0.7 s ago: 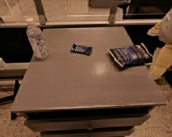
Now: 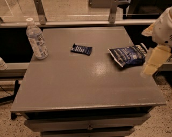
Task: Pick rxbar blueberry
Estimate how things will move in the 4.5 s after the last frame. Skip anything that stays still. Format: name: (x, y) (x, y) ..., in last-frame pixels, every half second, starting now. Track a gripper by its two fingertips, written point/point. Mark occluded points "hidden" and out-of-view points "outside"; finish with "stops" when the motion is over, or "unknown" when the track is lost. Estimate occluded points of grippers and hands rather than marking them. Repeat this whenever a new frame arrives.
robot gripper: (144, 75)/(142, 34) (125, 70)/(126, 34) (111, 63)/(116, 33) (100, 57)/(108, 33) (91, 56)/(101, 34) (84, 57)/(94, 36) (80, 58)/(90, 38) (77, 55)/(84, 41) (78, 53)/(82, 45) (79, 53)/(81, 46)

